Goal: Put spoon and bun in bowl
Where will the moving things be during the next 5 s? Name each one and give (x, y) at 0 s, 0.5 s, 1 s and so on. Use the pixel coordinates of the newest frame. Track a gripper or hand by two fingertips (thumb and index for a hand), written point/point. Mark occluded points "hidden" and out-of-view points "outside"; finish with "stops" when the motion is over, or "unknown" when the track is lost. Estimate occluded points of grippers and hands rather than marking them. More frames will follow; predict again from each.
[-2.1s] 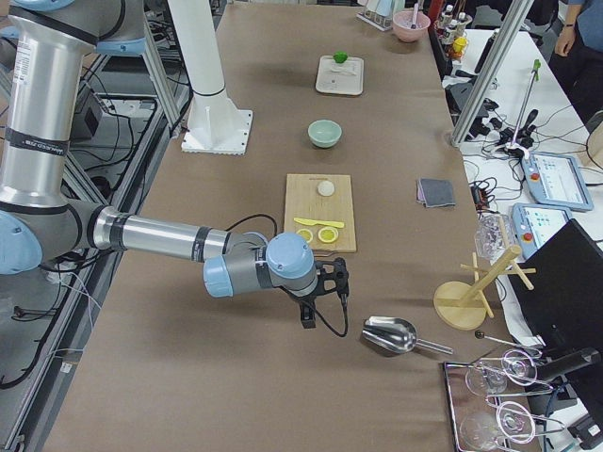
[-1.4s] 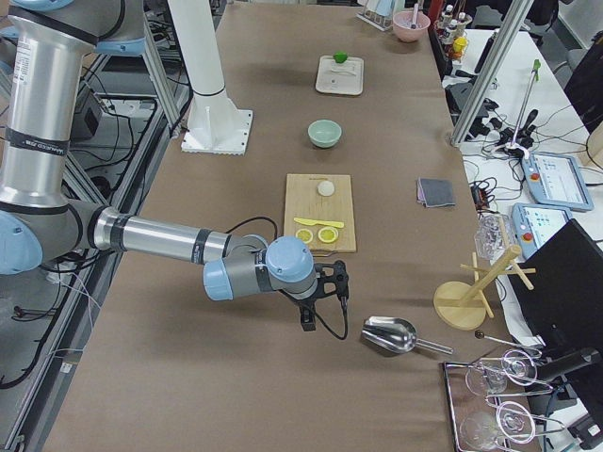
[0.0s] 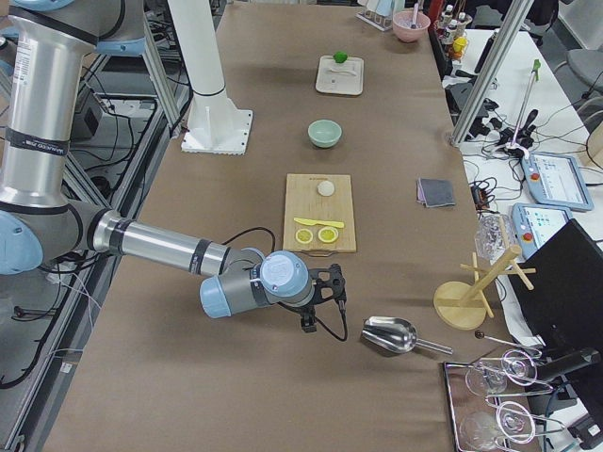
white spoon: (344, 73) (344, 73) (344, 73) (344, 73) (344, 73) (344, 73) (344, 73) (342, 81) (340, 92) (337, 103) (335, 110)
left gripper: (310, 332)/(310, 328) (316, 322)/(315, 317) (322, 311)/(321, 306) (327, 273)/(326, 269) (332, 227)/(331, 224) (331, 215)/(330, 211) (330, 203)/(329, 199) (329, 198)/(328, 193) (327, 196)/(327, 189) (326, 193)/(325, 186) (325, 191)/(325, 184)
right gripper: outside outside (338, 15)/(338, 12) (344, 36)/(344, 33) (350, 63)/(350, 60) (348, 68)/(348, 65) (346, 73)/(346, 69) (345, 83)/(345, 79) (343, 94)/(343, 91) (342, 106)/(342, 102) (340, 112)/(340, 108)

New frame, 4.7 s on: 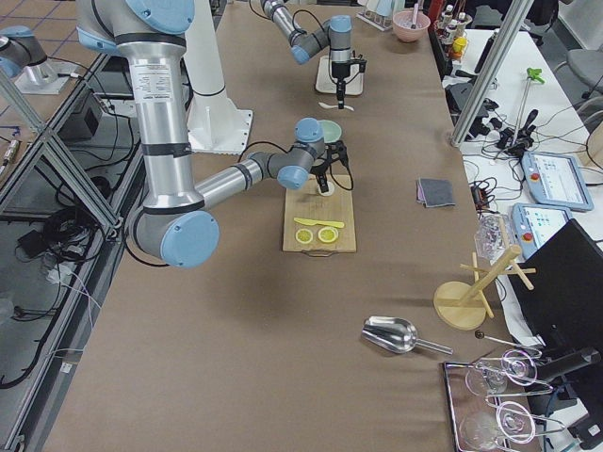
white round bun: (326, 188) (326, 187) (326, 185) (333, 171) (333, 155) (333, 138) (331, 129) (326, 133) (322, 137) stops
white spoon: (336, 106) (334, 111) (333, 116) hidden hidden hidden (318, 133) stops
left gripper: (325, 192)/(325, 185) (325, 190)/(325, 183) (325, 187)/(325, 181) (330, 175)/(332, 168) (331, 158)/(333, 152) (331, 140)/(333, 135) (331, 131)/(333, 126) (332, 139)/(333, 133) (333, 150)/(333, 145) (340, 208)/(340, 204) (347, 267)/(346, 262)
right gripper: (341, 109)/(341, 105) (339, 114)/(339, 110) (337, 118)/(337, 114) (328, 127)/(328, 123) (333, 107)/(333, 103) (339, 83)/(339, 79) (344, 61)/(344, 58) (347, 46)/(347, 42) (349, 30)/(349, 28) (342, 21)/(342, 19) (335, 13)/(335, 10)

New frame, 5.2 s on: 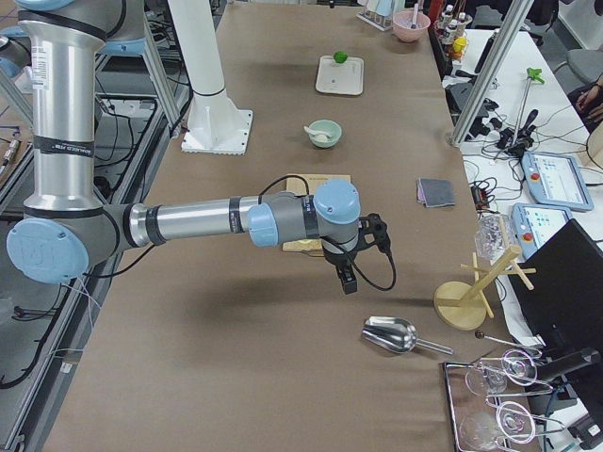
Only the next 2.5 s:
left gripper: (351, 294)/(350, 289) (350, 300)/(349, 295) (348, 305)/(348, 300) (346, 309)/(346, 305) (344, 314)/(344, 309) (343, 316)/(343, 312)
human hand on the left: (582, 105)/(576, 106) outside outside outside outside (553, 49)/(544, 49)
human hand on the right: (592, 111)/(588, 117) outside outside outside outside (588, 94)/(582, 100)

